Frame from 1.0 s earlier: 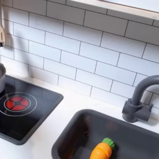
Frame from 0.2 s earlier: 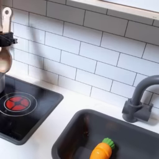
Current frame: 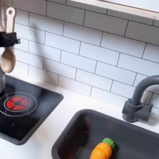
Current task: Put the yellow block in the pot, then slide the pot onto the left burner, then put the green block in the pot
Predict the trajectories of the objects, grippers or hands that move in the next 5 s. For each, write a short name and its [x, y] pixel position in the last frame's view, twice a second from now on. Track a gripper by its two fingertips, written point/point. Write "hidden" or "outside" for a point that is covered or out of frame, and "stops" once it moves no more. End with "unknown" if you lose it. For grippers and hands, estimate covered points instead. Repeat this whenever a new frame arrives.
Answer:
wooden spoon: [9, 42] [18, 37] [24, 33] [26, 31] [26, 28] [30, 26] [35, 26] [38, 26] [40, 25] stops
gripper: [9, 36]/[13, 36] [17, 33]/[21, 33] [21, 28]/[26, 28] [24, 24]/[28, 24] [24, 23]/[29, 23] [28, 21]/[33, 21] [35, 21]/[39, 22] [36, 22]/[40, 22] [39, 20]/[43, 20] [39, 22]/[43, 22] [39, 28]/[43, 28]

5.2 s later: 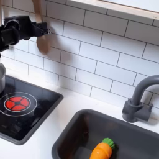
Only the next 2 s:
wooden spoon: [40, 25] [37, 25] [36, 25] [34, 24] [33, 24]
gripper: [38, 29]/[43, 29] [34, 33]/[48, 33] [28, 29]/[43, 29] [27, 27]/[42, 27] [25, 29]/[42, 31]

